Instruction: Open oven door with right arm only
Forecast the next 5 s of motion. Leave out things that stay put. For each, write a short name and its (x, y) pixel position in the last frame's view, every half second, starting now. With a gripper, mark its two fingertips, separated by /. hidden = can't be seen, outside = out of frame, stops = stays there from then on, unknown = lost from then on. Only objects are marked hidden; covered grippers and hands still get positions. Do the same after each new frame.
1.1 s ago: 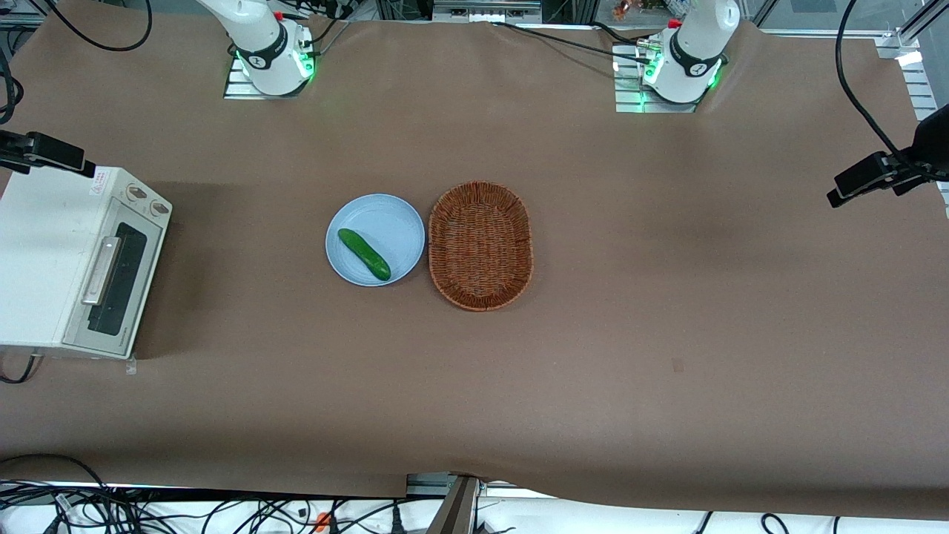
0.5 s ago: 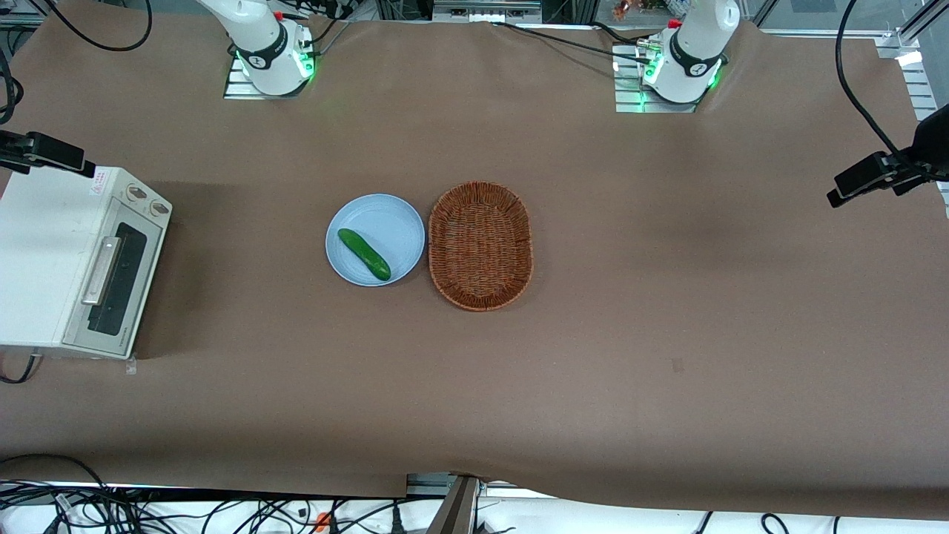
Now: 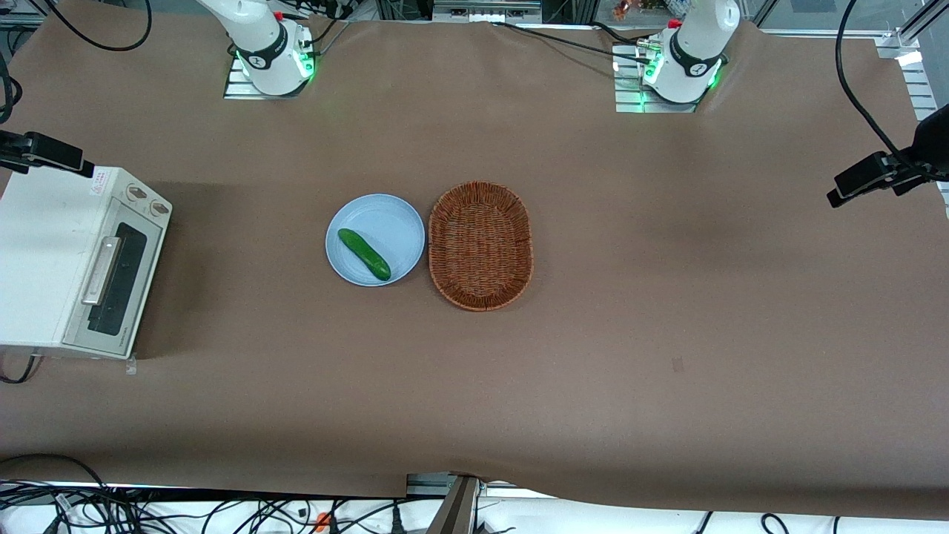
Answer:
gripper: (31, 168)/(89, 172) (30, 168)/(88, 171) (45, 176)/(103, 174) (81, 199)/(134, 194) (120, 227)/(160, 223) (150, 234)/(153, 233) (132, 235)/(133, 235) (103, 246)/(103, 245) (97, 251)/(98, 251) (101, 255)/(102, 255) (117, 258)/(117, 258)

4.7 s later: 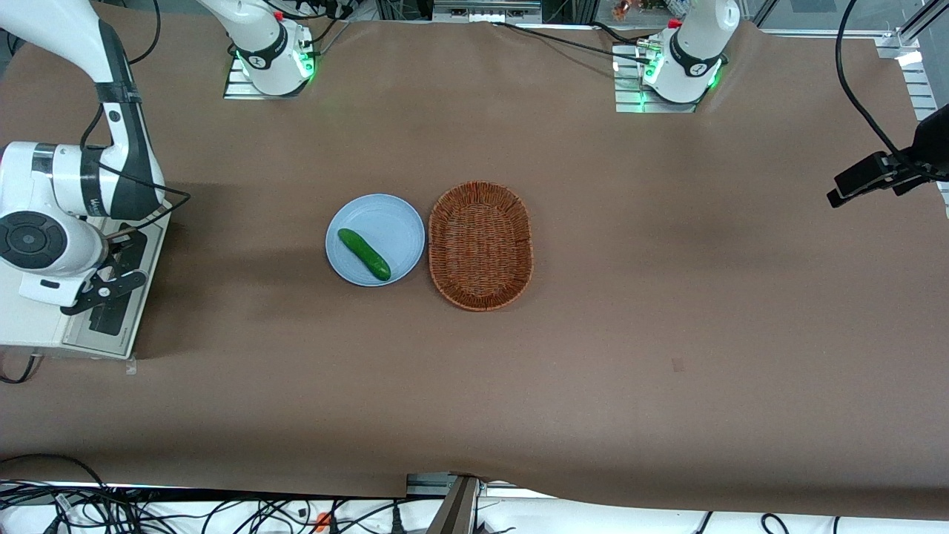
toaster oven door: (116, 279) (123, 279) (142, 280) (156, 285) (169, 289) (180, 293) stops
gripper: (103, 256)/(104, 255) (123, 260)/(124, 260) (155, 267)/(155, 267) (191, 277)/(191, 277) (216, 286)/(216, 286) (225, 291)/(225, 291) (245, 292)/(245, 292) (235, 298)/(239, 297) (188, 300)/(222, 290) (141, 276)/(186, 264) (88, 225)/(139, 220)

